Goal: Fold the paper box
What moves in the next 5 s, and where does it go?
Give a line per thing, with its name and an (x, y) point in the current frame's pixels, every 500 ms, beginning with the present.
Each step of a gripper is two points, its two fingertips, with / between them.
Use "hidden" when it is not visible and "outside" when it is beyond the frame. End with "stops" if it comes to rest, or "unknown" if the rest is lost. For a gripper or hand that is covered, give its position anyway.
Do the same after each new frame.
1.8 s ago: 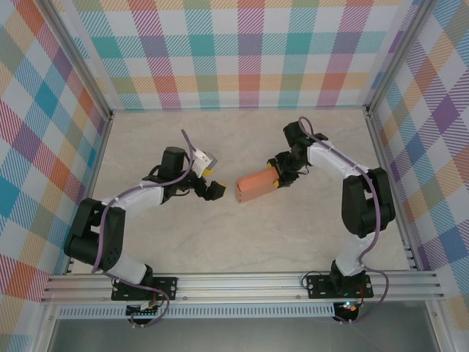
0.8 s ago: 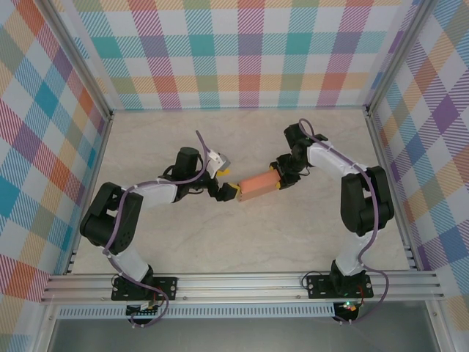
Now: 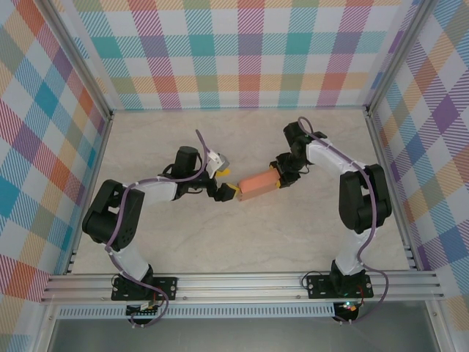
robot's right gripper: (272, 175)/(277, 184) (272, 175)/(277, 184) (272, 174)/(277, 184) (273, 169)/(279, 182) (272, 167)/(280, 182) (271, 164)/(280, 182) (276, 164)/(285, 183) (275, 165)/(282, 181) stops

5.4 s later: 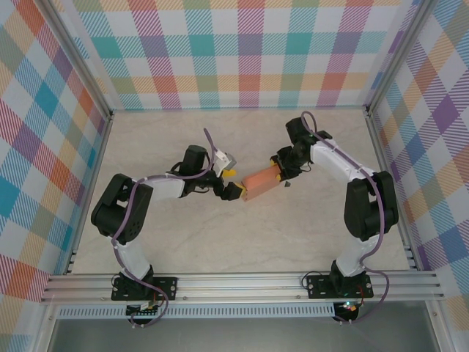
salmon-pink paper box: (262, 182) (257, 175) (256, 173) (257, 173) (263, 177) (266, 177) (268, 177) (271, 177) stops
robot's left gripper: (236, 174)/(244, 189) (235, 174)/(245, 189) (234, 168)/(244, 183) (241, 168)/(249, 187) (249, 178)/(255, 196) (250, 179)/(256, 192) (252, 181)/(256, 190) (254, 179)/(258, 189) (255, 179)/(259, 188) (256, 175)/(260, 184) (256, 176)/(260, 184)
robot's right gripper: (273, 168)/(277, 176) (268, 162)/(272, 172) (267, 160)/(271, 170) (267, 159)/(272, 168) (276, 164)/(281, 173) (277, 164)/(281, 173) (279, 164)/(286, 176) (290, 157)/(302, 172) (267, 162)/(287, 155) (262, 181)/(276, 169) (254, 177)/(264, 168)

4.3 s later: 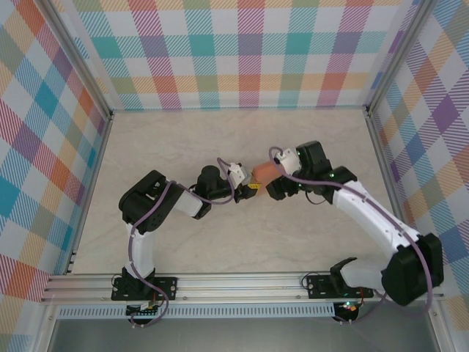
robot's right gripper: (269, 187)/(285, 175) (256, 181)/(267, 171) (254, 173)/(264, 167) (251, 176)/(262, 169) (255, 173)/(266, 167) (256, 172)/(266, 167) (260, 178)/(269, 172) (273, 153)/(290, 168) (259, 158)/(268, 182) (258, 161)/(266, 181) (262, 169)/(268, 184)

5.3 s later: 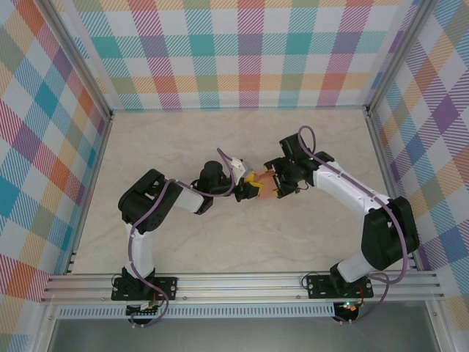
salmon-pink paper box: (275, 182) (273, 177) (272, 176) (270, 175) (269, 174) (269, 173) (269, 174) (269, 178) (262, 174) (254, 165) (249, 157)
robot's left gripper: (258, 177)/(262, 185) (256, 175)/(260, 183) (255, 176)/(259, 184) (254, 175)/(258, 183) (253, 174)/(258, 182) (252, 175)/(257, 183) (253, 175)/(258, 182) (260, 177)/(264, 186) (255, 167)/(264, 189) (229, 151)/(248, 173) (170, 157)/(197, 162)
robot's right gripper: (268, 172)/(275, 189) (293, 164)/(300, 187) (286, 149)/(293, 172) (285, 163)/(290, 184) (276, 139)/(285, 159) (252, 178)/(263, 197) (271, 163)/(281, 185) (267, 161)/(277, 183) (268, 170)/(273, 183) (259, 159)/(263, 169) (250, 157)/(254, 172)

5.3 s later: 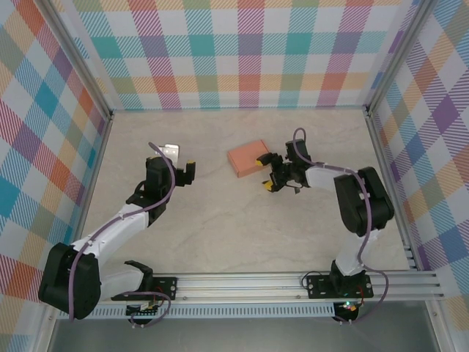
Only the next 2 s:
robot's left gripper: (160, 159)/(188, 162) (156, 156)/(184, 159) (148, 174)/(173, 172) stops
robot's right gripper: (257, 164)/(263, 181) (294, 141)/(319, 144) (313, 181)/(338, 182) (311, 170)/(335, 171) (310, 169)/(334, 169)

